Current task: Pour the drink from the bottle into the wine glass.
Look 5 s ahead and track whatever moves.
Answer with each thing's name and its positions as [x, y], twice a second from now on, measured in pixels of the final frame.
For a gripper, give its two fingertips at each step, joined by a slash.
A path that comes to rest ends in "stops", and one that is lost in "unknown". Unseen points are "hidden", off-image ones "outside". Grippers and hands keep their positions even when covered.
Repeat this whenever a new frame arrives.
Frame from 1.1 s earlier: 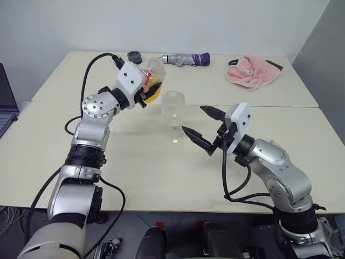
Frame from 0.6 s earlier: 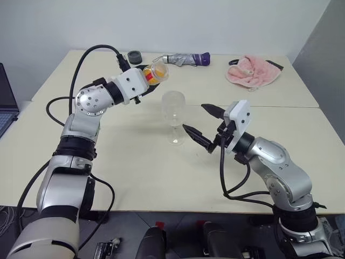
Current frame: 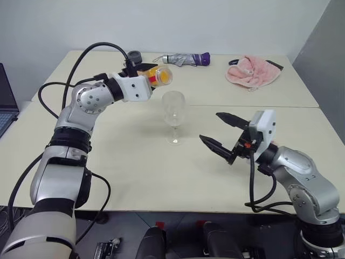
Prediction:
clear plastic bottle of orange drink: [151, 76] [151, 72] [153, 70] [153, 68] [154, 67] [153, 66] [153, 64] [151, 61] [150, 59] [149, 58] [156, 67]
left gripper: [158, 64]/[154, 87] [160, 63]/[150, 85] [161, 60]/[149, 83] [162, 59]/[150, 81] [164, 58]/[150, 80] [163, 56]/[150, 78] [162, 54]/[149, 76] [161, 51]/[148, 73] [160, 49]/[147, 72] [160, 49]/[147, 72] [164, 57]/[153, 79]
right gripper: [216, 114]/[199, 135] [220, 112]/[203, 133] [219, 113]/[202, 134] [219, 114]/[202, 136] [218, 115]/[201, 137] [217, 117]/[200, 140] [216, 119]/[200, 143] [215, 120]/[199, 143] [214, 121]/[198, 145] [213, 121]/[197, 146] [211, 122]/[196, 147]

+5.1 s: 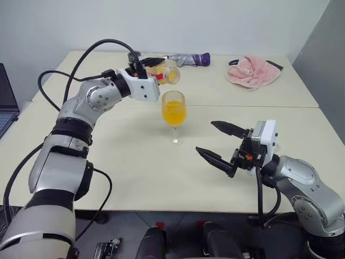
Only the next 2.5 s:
clear plastic bottle of orange drink: [157, 70] [133, 76] [106, 111] [100, 115] stops
left gripper: [165, 59]/[154, 81] [120, 71]/[143, 74] [92, 105]/[114, 106] [85, 111]/[111, 113] [83, 113]/[113, 118] [86, 116]/[114, 120]
right gripper: [211, 122]/[195, 147] [203, 127]/[190, 155] [191, 136]/[184, 166] [188, 136]/[181, 166] [190, 132]/[183, 161] [200, 133]/[190, 159]

